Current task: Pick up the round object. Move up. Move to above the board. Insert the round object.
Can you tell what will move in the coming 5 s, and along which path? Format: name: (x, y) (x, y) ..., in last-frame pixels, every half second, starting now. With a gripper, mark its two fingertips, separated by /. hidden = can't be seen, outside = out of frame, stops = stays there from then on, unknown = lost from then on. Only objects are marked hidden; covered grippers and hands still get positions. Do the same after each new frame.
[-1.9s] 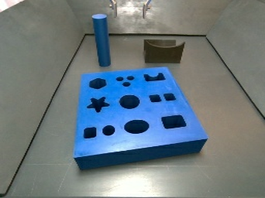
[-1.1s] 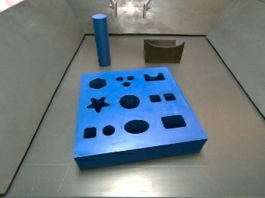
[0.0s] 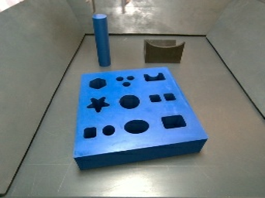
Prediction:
gripper: (122, 14)/(96, 14) (107, 23)/(79, 22) (110, 23)/(83, 23) (106, 27)/(93, 27) (106, 27)/(94, 27) (105, 28)/(93, 27) stops

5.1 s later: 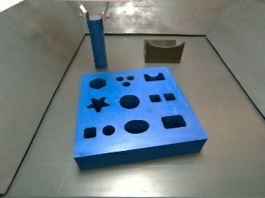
blue cylinder peg: (98, 43) (98, 43) (104, 45) (111, 34) (118, 14) (122, 2) (122, 2) (122, 2) (134, 19) (146, 47) (138, 60)
blue board with shaped holes: (135, 113) (135, 113) (135, 113) (136, 115) (137, 117) stops
gripper: (104, 28)/(92, 28) (104, 28)/(92, 28) (112, 28)/(98, 28) (119, 22)/(102, 22) outside outside outside outside outside (164, 9)/(137, 9) (153, 43)/(129, 44)

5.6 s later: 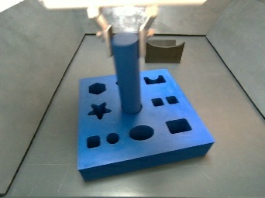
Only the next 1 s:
blue cylinder peg: (128, 76) (125, 86) (129, 93)
gripper: (140, 56)/(117, 56) (136, 69)/(115, 68) (141, 78)/(121, 77)

